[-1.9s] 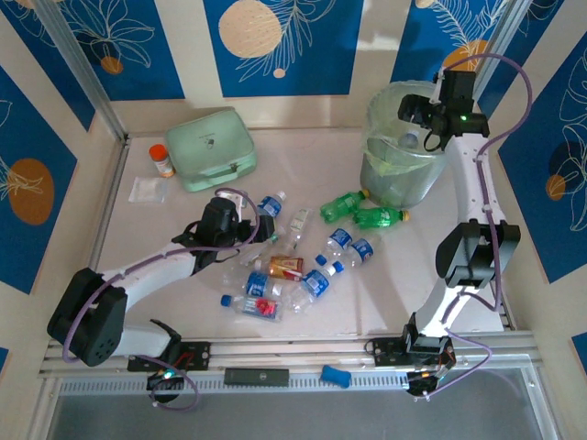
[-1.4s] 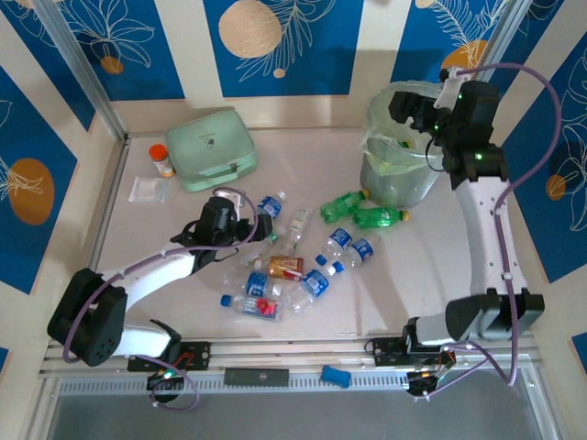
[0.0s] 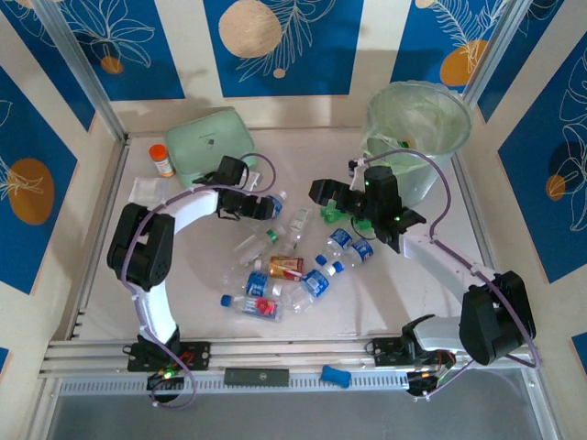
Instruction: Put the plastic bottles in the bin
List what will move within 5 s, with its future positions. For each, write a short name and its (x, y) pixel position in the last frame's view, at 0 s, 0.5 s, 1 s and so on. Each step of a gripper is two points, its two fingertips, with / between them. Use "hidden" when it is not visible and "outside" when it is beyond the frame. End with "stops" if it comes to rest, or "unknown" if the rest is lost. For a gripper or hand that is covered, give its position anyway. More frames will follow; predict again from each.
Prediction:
blue-label bottle with white cap: (266, 212) (261, 206) (258, 201) (258, 191) (267, 186) (278, 186) (282, 183) (304, 174) (367, 130) (419, 102) (415, 118)
robot's left gripper: (246, 208)/(269, 212) (246, 209)/(268, 214) (246, 209)/(262, 213) (246, 209)/(261, 212) (266, 194)/(279, 197) (277, 197)/(287, 201) (277, 199)/(289, 203) (263, 198)/(284, 204) (237, 203)/(265, 201) stops
robot's right gripper: (313, 187)/(336, 193) (315, 189)/(338, 197) (319, 190)/(342, 198) (314, 185)/(336, 194) (289, 173)/(307, 178) (273, 179)/(291, 182) (269, 185)/(282, 187) (289, 174)/(302, 175) (351, 129)/(367, 130) (422, 85)/(442, 90) (408, 114)/(427, 120)

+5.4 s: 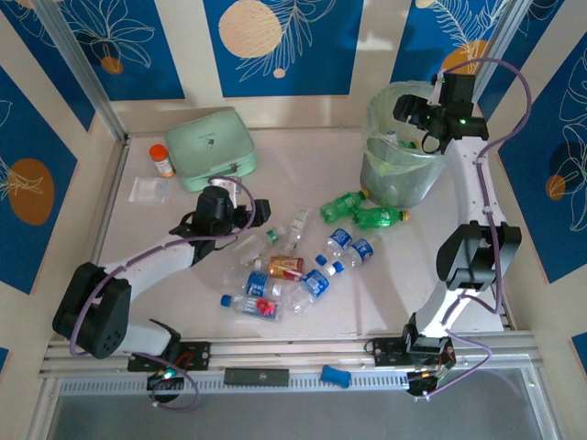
blue-label bottle with blue cap: (358, 252) (358, 252) (358, 252) (358, 252) (358, 252) (358, 250) (358, 248) (349, 211) (363, 140) (419, 104) (429, 125)
robot's left gripper: (238, 206)/(266, 204) (238, 207)/(266, 205) (236, 212)/(263, 208) (233, 218)/(260, 214) (232, 221)/(260, 217) (232, 220)/(259, 217) (232, 217)/(259, 214) (233, 216)/(260, 213) (232, 215)/(259, 211) (234, 208)/(261, 204) (236, 209)/(263, 205)
robot's right gripper: (403, 108)/(432, 117) (395, 110)/(428, 116) (365, 195)/(391, 207) (359, 231)/(380, 250) (357, 238)/(374, 257) (358, 244)/(371, 260) (359, 244)/(369, 256) (343, 203)/(355, 210) (352, 123)/(366, 125) (423, 95)/(439, 102) (426, 111)/(444, 121)

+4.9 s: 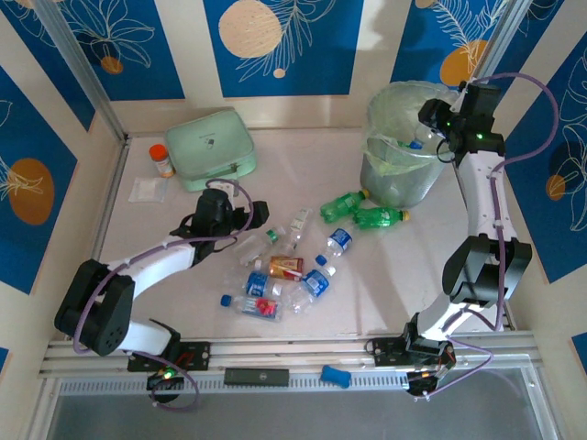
blue-label bottle with blue cap: (433, 122) (413, 139) stops
clear bottle with green neck band: (257, 245) (257, 245) (257, 245) (257, 245) (257, 245) (256, 244) (255, 243) (254, 242) (253, 238) (252, 231) (251, 225)
robot's left gripper: (236, 210)/(263, 206) (238, 210)/(265, 207) (235, 220)/(262, 217) (218, 248)/(247, 246) (223, 248)/(252, 252) (236, 238)/(264, 246) (238, 237)/(264, 245) (234, 238)/(262, 244) (237, 242)/(265, 250) (236, 247)/(257, 254) (242, 233)/(258, 238)
robot's right gripper: (428, 111)/(445, 120) (415, 105)/(445, 120) (375, 139)/(404, 150) (325, 189)/(351, 196) (305, 204)/(331, 208) stops

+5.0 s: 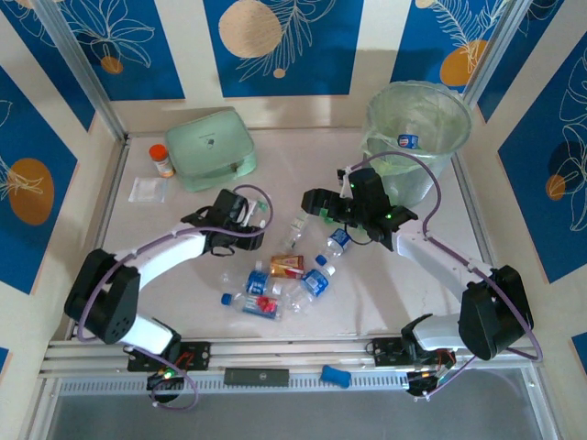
clear bottle with green neck band: (251, 225) (260, 217) (268, 210) (277, 203) (330, 164) (384, 126) (419, 108) (427, 117) (418, 137) hidden hidden
robot's left gripper: (242, 233)/(258, 237) (262, 209)/(276, 213) (274, 214)/(287, 220) (268, 212)/(290, 223) (237, 215)/(266, 218) (227, 220)/(256, 216) stops
robot's right gripper: (306, 201)/(332, 207) (276, 200)/(297, 203) (267, 201)/(284, 203) (270, 201)/(282, 203) (300, 182)/(315, 184) (363, 121)/(381, 123) (427, 85)/(450, 89) (420, 114)/(439, 119) (414, 107)/(443, 115) (403, 132)/(433, 142) (377, 208)/(398, 225)

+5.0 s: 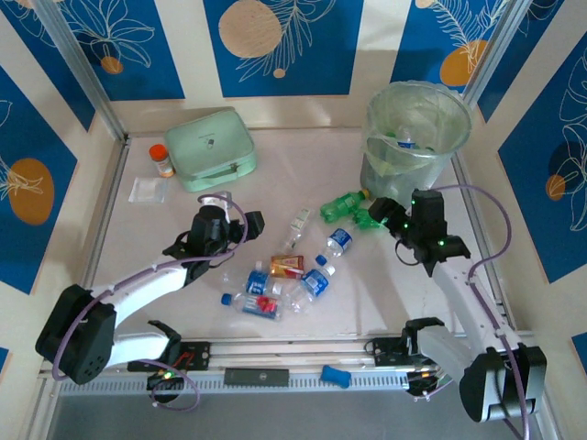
green bottle with yellow cap: (379, 217) (379, 217) (379, 217) (387, 217) (395, 217) (407, 205) (430, 144) (445, 94) (425, 93) (407, 105) (395, 130)
robot's right gripper: (377, 208)/(399, 224) (372, 213)/(384, 237) (370, 207)/(379, 233) (371, 211)/(377, 234) (374, 216)/(379, 233) (400, 206)/(407, 222) (428, 166)/(441, 180) (430, 89)/(446, 100) (414, 92)/(429, 102) (397, 107)/(413, 119) (396, 94)/(418, 108)

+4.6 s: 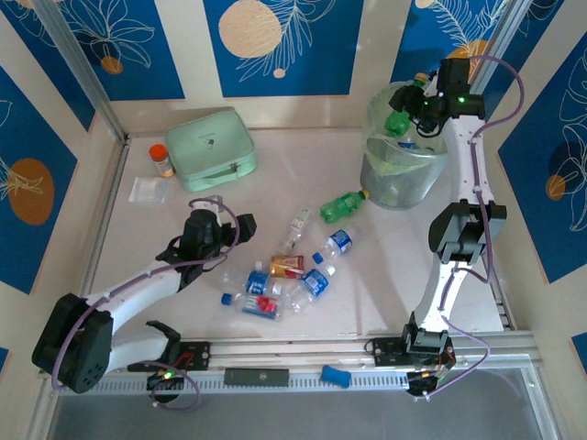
green bottle with yellow cap: (404, 109) (393, 135) (391, 140) stops
clear bottle with white label: (296, 228) (296, 228) (296, 228) (296, 228) (296, 228) (295, 228) (292, 222) (289, 213) (288, 214) (289, 214) (298, 211)
robot's left gripper: (222, 224)/(249, 218) (222, 224)/(250, 218) (237, 219)/(262, 215) (268, 218)/(292, 219) (285, 217)/(309, 225) (287, 228)/(306, 235) (287, 226)/(301, 232) (289, 209)/(303, 215) (290, 210)/(303, 217) (289, 211)/(302, 217) (280, 206)/(304, 217)
robot's right gripper: (396, 105)/(414, 118) (392, 95)/(416, 108) (357, 139)/(382, 146) (332, 181)/(357, 189) (332, 177)/(358, 186) (335, 177)/(360, 187) (336, 177)/(360, 188) (315, 185)/(335, 194) (294, 184)/(313, 191) (290, 189)/(304, 195) (293, 190)/(305, 194)

